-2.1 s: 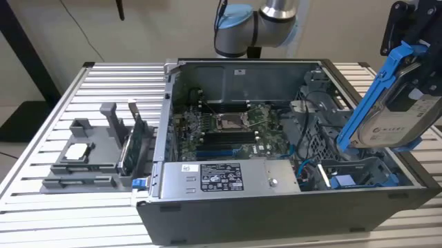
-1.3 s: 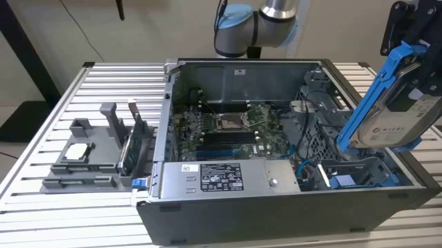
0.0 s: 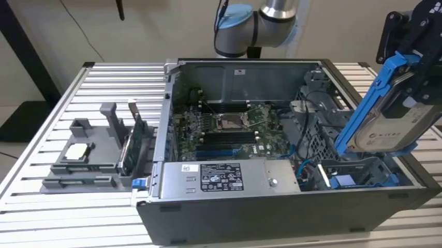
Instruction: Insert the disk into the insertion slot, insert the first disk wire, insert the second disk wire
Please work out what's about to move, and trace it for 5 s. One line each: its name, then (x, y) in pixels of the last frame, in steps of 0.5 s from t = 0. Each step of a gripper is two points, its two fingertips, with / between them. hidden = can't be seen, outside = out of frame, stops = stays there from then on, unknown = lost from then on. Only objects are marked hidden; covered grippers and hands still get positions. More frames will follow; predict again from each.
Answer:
hard disk in blue caddy: (399, 110) (397, 113) (395, 117) (394, 121) (392, 123) (391, 125) (389, 127) (388, 129) (387, 130) (386, 132) (384, 133)
gripper: (379, 104)/(390, 116) (377, 107)/(388, 119) (375, 110)/(386, 122) (374, 114)/(384, 126) (374, 118)/(384, 129) (373, 121)/(383, 133) (370, 123)/(380, 135) (369, 124)/(379, 135) (369, 124)/(378, 136) (367, 126)/(377, 138) (366, 127)/(375, 139)

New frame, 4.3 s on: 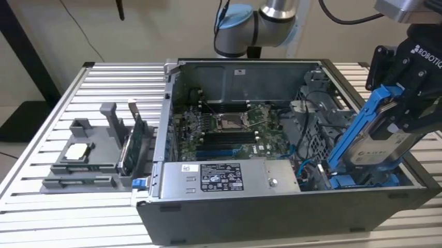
hard disk in blue caddy: (386, 131) (385, 133) (383, 134) (382, 136) (380, 137) (379, 138) (378, 139) (376, 142) (373, 145) (370, 148) (368, 151)
gripper: (368, 125)/(377, 137) (367, 127)/(376, 139) (366, 128)/(375, 140) (364, 131)/(373, 142) (362, 131)/(370, 143) (361, 132)/(369, 144) (360, 133)/(368, 144) (358, 135)/(366, 147) (356, 139)/(363, 151) (353, 143)/(360, 155) (350, 146)/(357, 158)

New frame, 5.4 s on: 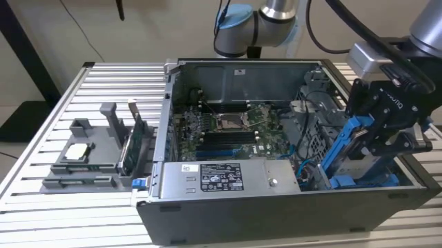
hard disk in blue caddy: (365, 153) (358, 162) (346, 176) (343, 179) stops
gripper: (348, 145)/(355, 156) (347, 144)/(354, 156) (347, 141)/(356, 156) (351, 135)/(360, 150) (351, 132)/(361, 147) (349, 127)/(358, 142) (349, 124)/(358, 138) (349, 125)/(358, 139) (349, 125)/(357, 138) stops

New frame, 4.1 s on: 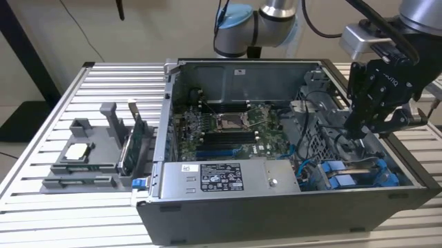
black disk wire: (330, 127) (331, 127) (331, 127) (332, 127) (332, 127) (335, 128) (337, 129) (340, 130) (342, 131) stops
gripper: (349, 125)/(357, 138) (349, 127)/(356, 137) (350, 129)/(355, 136) (351, 132)/(354, 136) (354, 135)/(357, 139) (358, 138)/(361, 142) (362, 142)/(365, 146) (365, 146)/(368, 151) (366, 151)/(369, 155) (366, 154)/(369, 159) (366, 155)/(369, 160)

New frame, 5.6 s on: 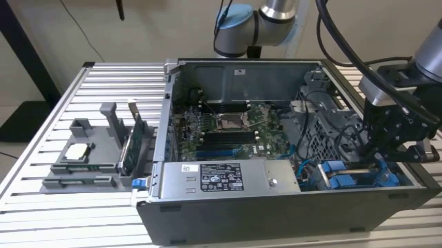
gripper: (366, 156)/(369, 161) (366, 158)/(369, 162) (365, 158)/(368, 163) (369, 150)/(375, 158) (376, 141)/(382, 149) (378, 132)/(384, 140) (377, 130)/(383, 137) (379, 128)/(384, 136) stops

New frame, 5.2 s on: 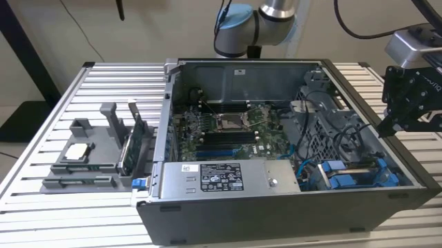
black disk wire: (346, 133) (346, 133) (344, 133) (343, 132) (341, 132) (339, 132) (338, 132) (336, 132) (336, 134) (337, 137) (337, 138)
gripper: (383, 130)/(385, 133) (383, 131)/(385, 133) (382, 131)/(384, 134) (376, 131)/(377, 134) (371, 131)/(373, 134) (367, 131)/(369, 133) (360, 132)/(362, 134) (360, 136)/(362, 138) (359, 140)/(361, 143) (358, 145)/(360, 148) (358, 150)/(360, 153)

